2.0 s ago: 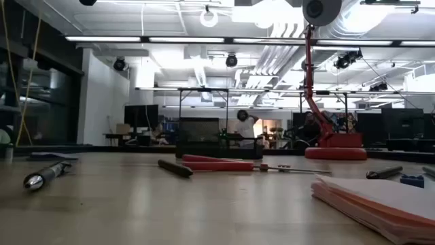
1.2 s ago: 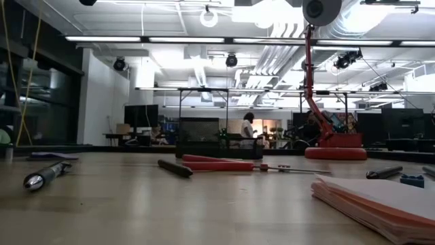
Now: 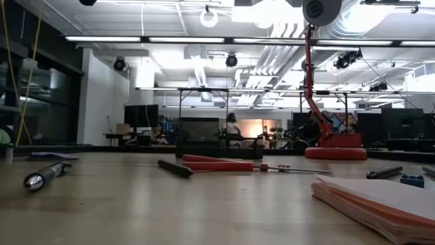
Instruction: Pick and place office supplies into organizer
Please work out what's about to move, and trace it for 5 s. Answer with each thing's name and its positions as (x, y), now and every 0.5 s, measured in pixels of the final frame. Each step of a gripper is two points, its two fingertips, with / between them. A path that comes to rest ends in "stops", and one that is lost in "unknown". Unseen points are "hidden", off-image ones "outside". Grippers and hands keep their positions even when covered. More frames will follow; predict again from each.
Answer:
robot's left gripper: outside outside outside outside outside outside outside (153, 26)/(153, 24) (168, 98)/(169, 97) (187, 11)/(187, 9) outside
robot's right gripper: outside outside outside outside outside (348, 58)/(348, 58) (346, 83)/(346, 84) (344, 86)/(344, 86) (342, 90)/(342, 90) (397, 103)/(390, 107) (403, 97)/(366, 102)

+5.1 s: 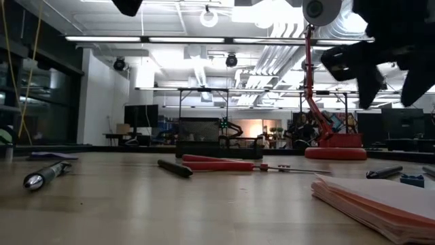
black pen: (384, 173) (384, 173) (384, 173) (384, 173) (379, 171) (374, 170) stops
robot's right gripper: (402, 107)/(363, 111) (402, 163)/(371, 159) (406, 176)/(376, 171) (402, 176)/(375, 170) (415, 177)/(389, 173) (398, 174)/(396, 173) (376, 159)/(375, 159) (403, 146)/(401, 146) (402, 161)/(380, 157) (388, 169)/(370, 166) (394, 184)/(377, 181)

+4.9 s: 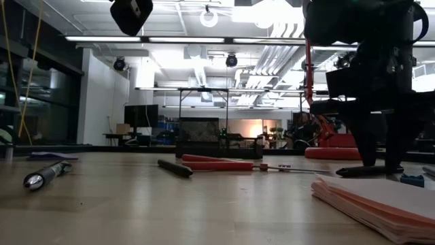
black pen: (370, 171) (374, 171) (366, 156) (349, 128) (335, 102) (327, 97) (314, 81) (306, 59) (290, 52) (277, 40) (269, 35)
robot's left gripper: outside outside outside (190, 47)/(191, 43) (216, 32)/(217, 24) (209, 69)/(211, 3) (247, 49)/outside (256, 59)/(264, 26) (261, 47)/(268, 13) (258, 53)/(266, 20) (258, 52)/(266, 19)
robot's right gripper: (395, 184)/(376, 181) (384, 183)/(382, 183) (372, 159)/(371, 159) (359, 131)/(359, 131) (342, 110)/(341, 110) (332, 105)/(332, 104) (321, 93)/(320, 93) (309, 70)/(307, 70) (293, 68)/(292, 68) (279, 54)/(279, 53) (270, 42)/(269, 41)

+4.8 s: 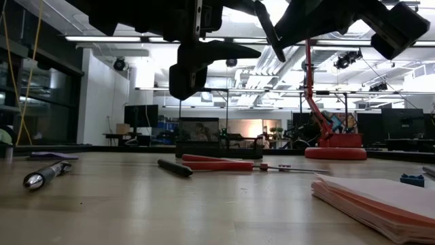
black pen: (270, 31) (268, 40) (228, 144) (209, 156) (200, 163) (204, 163) stops
robot's left gripper: (259, 51)/(267, 17) (259, 43)/(261, 37) (256, 58)/(264, 27) (234, 96)/(243, 71) (230, 97)/(237, 75) (228, 101)/(235, 83) (211, 90)/(216, 75) (182, 47)/(181, 28) (164, 10)/outside (157, 1)/outside (157, 1)/outside
robot's right gripper: (273, 46)/(272, 45) (270, 42)/(269, 42) (267, 38)/(267, 38) (301, 94)/(292, 91) (404, 135)/(374, 133) (360, 133)/(334, 127) (283, 122)/(270, 122) (258, 130)/(248, 130) (248, 156)/(239, 156) (234, 160)/(227, 157) (235, 167)/(229, 165)

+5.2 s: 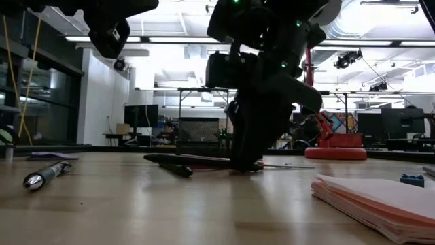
black pen: (203, 162) (205, 156) (207, 150) (226, 126) (246, 102) (230, 83) (206, 65) (181, 50) (169, 46) (167, 51) (168, 58)
robot's left gripper: (157, 1)/outside (157, 1)/outside (159, 6)/outside (168, 29)/(165, 2) (169, 47)/(169, 18) (163, 51)/(163, 21) (162, 50)/(161, 19) (160, 52)/(159, 21) (159, 60)/(158, 30) (169, 69)/(169, 66) (167, 81)/(167, 81)
robot's right gripper: (239, 172)/(233, 169) (236, 170)/(235, 170) (244, 155)/(244, 155) (274, 111)/(274, 110) (284, 103)/(283, 103) (244, 62)/(243, 61) (227, 64)/(227, 63) (209, 62)/(208, 62) (194, 52)/(194, 52) (196, 53)/(195, 52) (203, 58)/(200, 55)

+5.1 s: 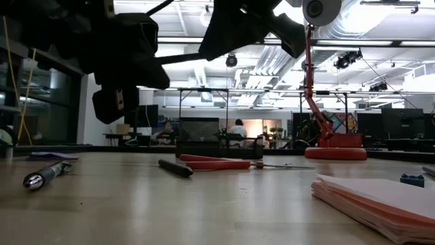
black pen: (168, 60) (171, 67) (166, 64) (148, 36) (156, 32) (164, 28) (173, 24) (174, 24) (174, 28) (173, 35) (172, 49)
robot's left gripper: (167, 82)/(167, 82) (164, 95)/(164, 95) (165, 99)/(165, 99) (165, 67)/(165, 67) (165, 65)/(165, 65) (187, 41)/(187, 41) (197, 51)/(197, 51) (200, 49)/(200, 49) (199, 50)/(199, 50) (196, 61)/(196, 61) (190, 78)/(193, 73)
robot's right gripper: (205, 61)/(201, 57) (212, 63)/(204, 55) (233, 8)/(227, 7) outside/(216, 5) outside/(217, 1) (219, 15)/(211, 22) outside/(199, 5) (196, 12)/(190, 19) (174, 2)/(167, 11) outside/(170, 4) (179, 12)/(179, 13)

